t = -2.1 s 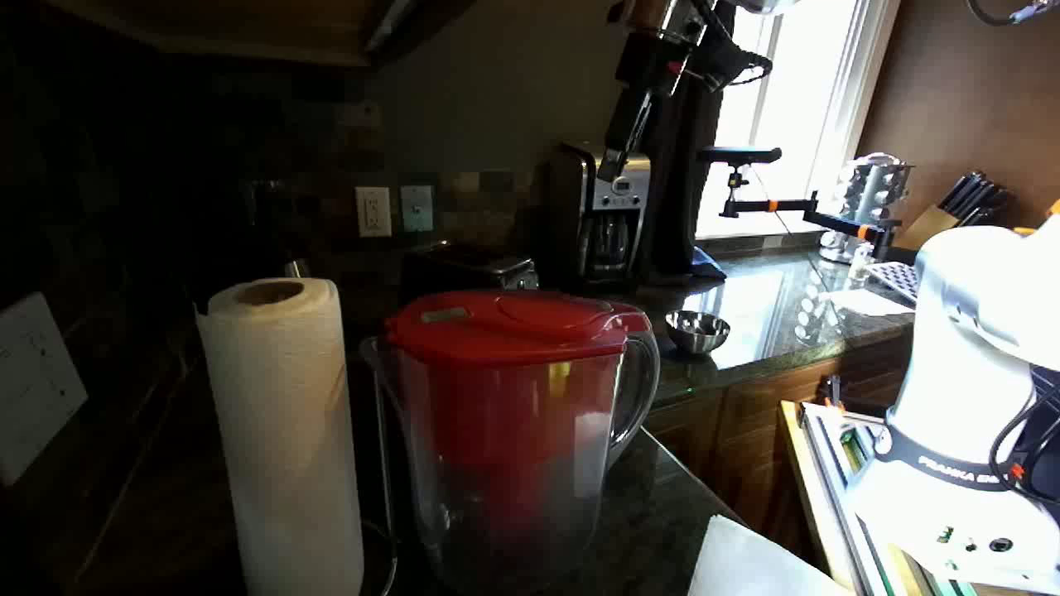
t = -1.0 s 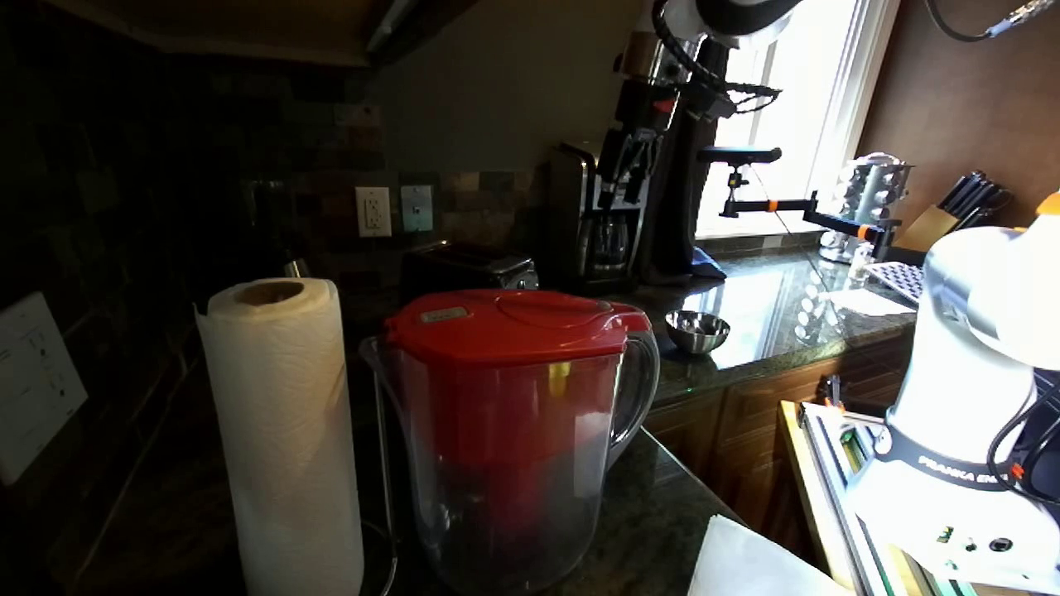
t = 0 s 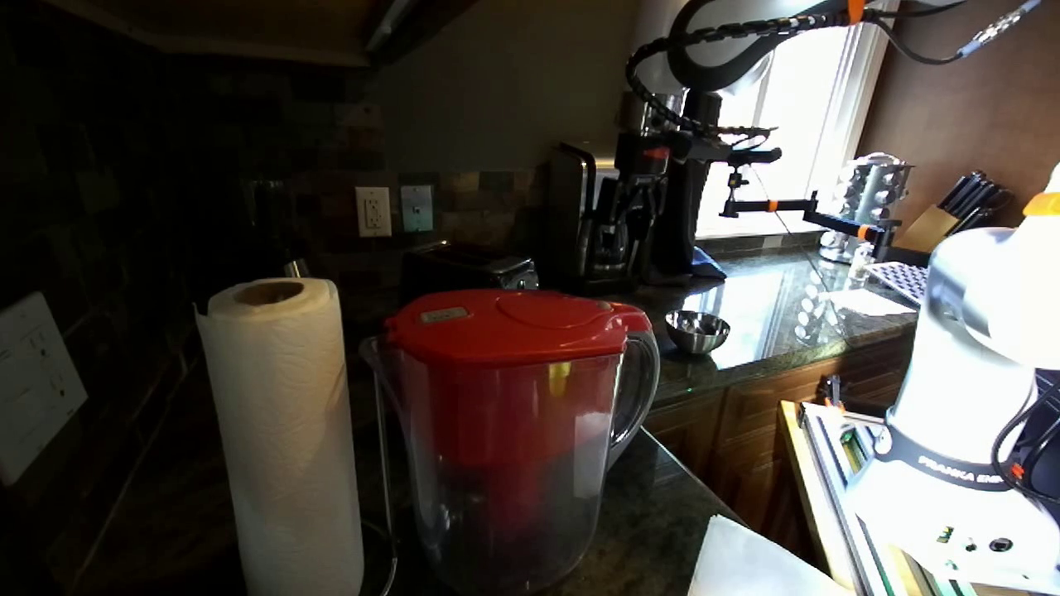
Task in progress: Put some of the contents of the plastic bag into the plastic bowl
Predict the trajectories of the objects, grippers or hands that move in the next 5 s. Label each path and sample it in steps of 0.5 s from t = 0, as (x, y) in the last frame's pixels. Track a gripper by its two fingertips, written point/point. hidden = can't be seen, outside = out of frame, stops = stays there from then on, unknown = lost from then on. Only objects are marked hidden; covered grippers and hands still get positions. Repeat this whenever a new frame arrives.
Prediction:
gripper: (640, 240)/(611, 248) (639, 256)/(606, 263) (623, 269)/(588, 273) (614, 278)/(575, 279) (610, 285)/(568, 286) (604, 297)/(562, 296) (598, 309)/(556, 308) (590, 318)/(548, 317) (576, 325)/(550, 325) (566, 323)/(557, 323) (572, 320)/(566, 320)

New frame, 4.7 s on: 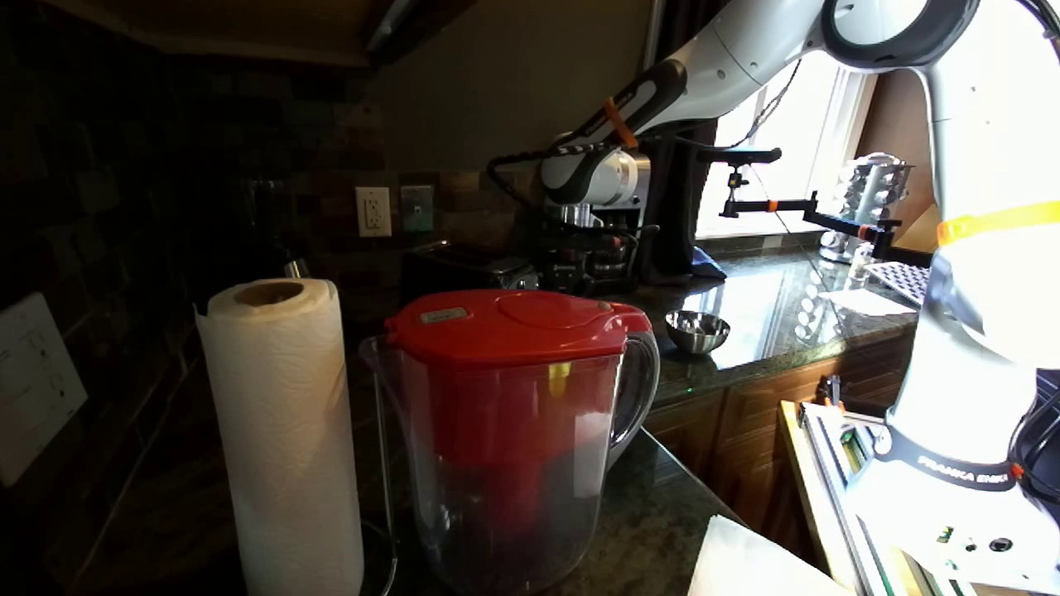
clear plastic bag of food: hidden hidden hidden (590, 310) (566, 317) (556, 318) (547, 318) (539, 318) (540, 311) (540, 304) (539, 295)
gripper: (566, 323)/(560, 323) (574, 315)/(569, 315) (588, 299)/(583, 299) (586, 291)/(581, 290) (560, 293)/(555, 291) (549, 301)/(544, 299) (542, 296)/(537, 294) (536, 294)/(532, 291) (538, 291)/(534, 288) (538, 282)/(535, 278) (541, 274)/(538, 270)

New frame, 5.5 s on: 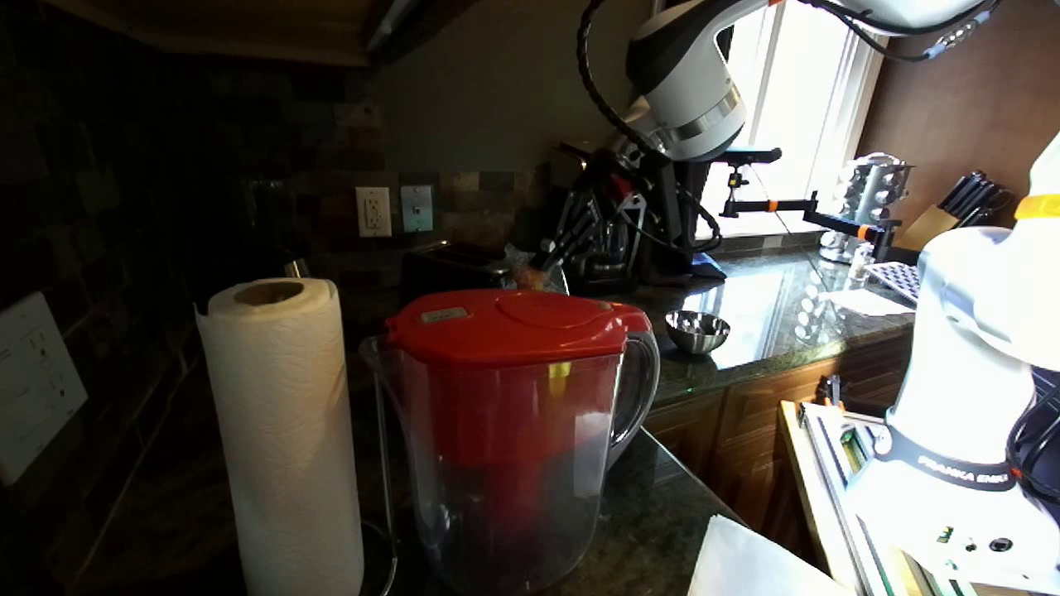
clear plastic bag of food: (538, 286) (538, 286) (538, 286) (538, 286) (540, 285) (550, 280) (576, 282) (602, 285) (618, 288) (619, 296) (610, 312)
gripper: (541, 273)/(538, 269) (538, 269)/(536, 265) (540, 271)/(538, 267) (540, 271)/(538, 267) (540, 271)/(538, 267) (548, 264)/(545, 259) (569, 263)/(564, 260) (597, 273)/(592, 271) (611, 274)/(605, 273) (614, 279)/(609, 278) (604, 287)/(599, 286)

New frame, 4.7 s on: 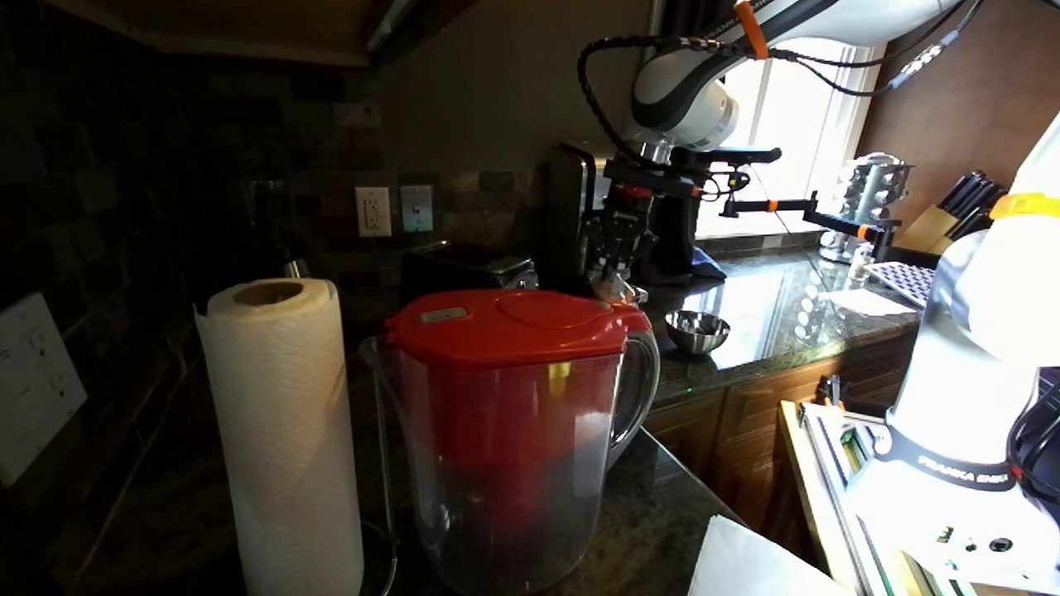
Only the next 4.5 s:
gripper: (611, 282)/(606, 280) (600, 292)/(595, 290) (590, 304)/(586, 303) (585, 312)/(580, 311) (592, 310)/(566, 305) (607, 290)/(565, 285) (622, 265)/(583, 271) (625, 252)/(590, 263) (630, 246)/(595, 258) (632, 240)/(598, 252)

